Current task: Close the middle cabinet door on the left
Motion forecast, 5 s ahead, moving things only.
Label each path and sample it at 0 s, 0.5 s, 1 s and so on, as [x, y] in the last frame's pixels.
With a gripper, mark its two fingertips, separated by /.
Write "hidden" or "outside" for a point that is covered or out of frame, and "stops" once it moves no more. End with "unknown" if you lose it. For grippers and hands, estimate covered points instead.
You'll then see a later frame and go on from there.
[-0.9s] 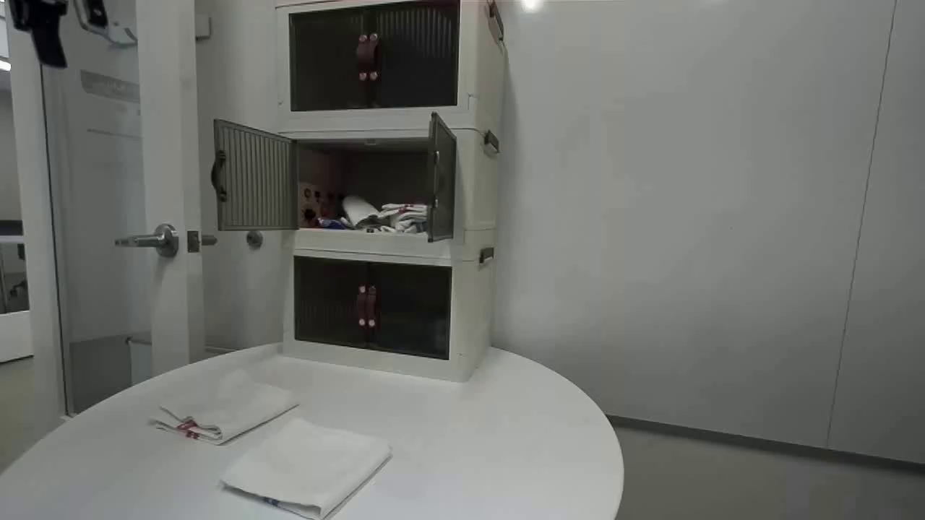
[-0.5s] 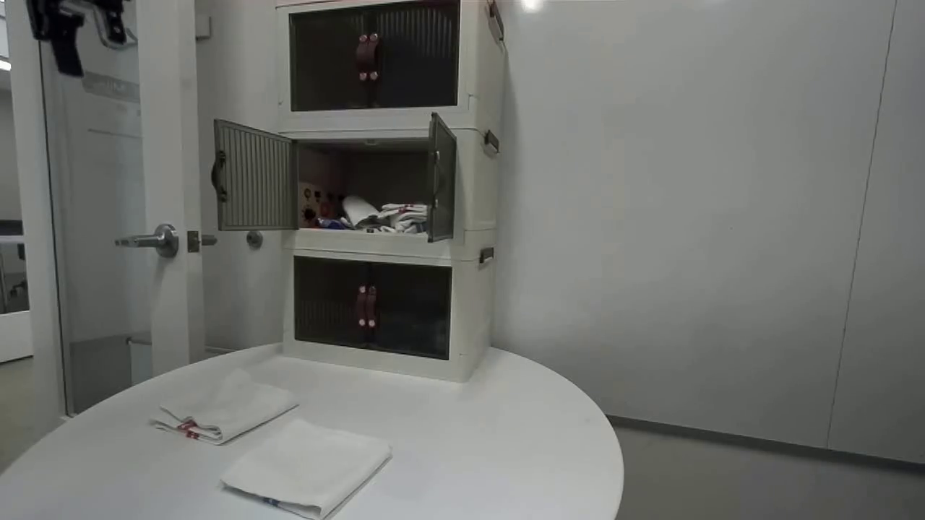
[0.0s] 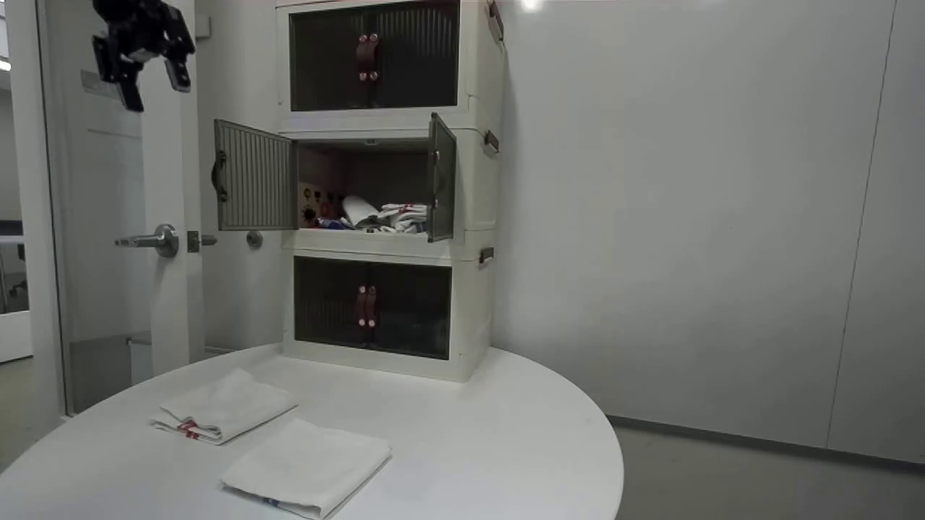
dark translucent cabinet door: [254, 178] [254, 178] [254, 178] [270, 179] [292, 180] [314, 182] [320, 183] [325, 184] stops
gripper: [186, 93]/[144, 112] [199, 108]/[156, 120] [238, 115]/[208, 130] [265, 117]/[247, 140] [269, 102]/[266, 131] [289, 119]/[273, 132] [317, 143]/[292, 153] [340, 157]/[319, 166] [335, 157]/[315, 166] [271, 128]/[244, 136] [211, 92]/[181, 107]

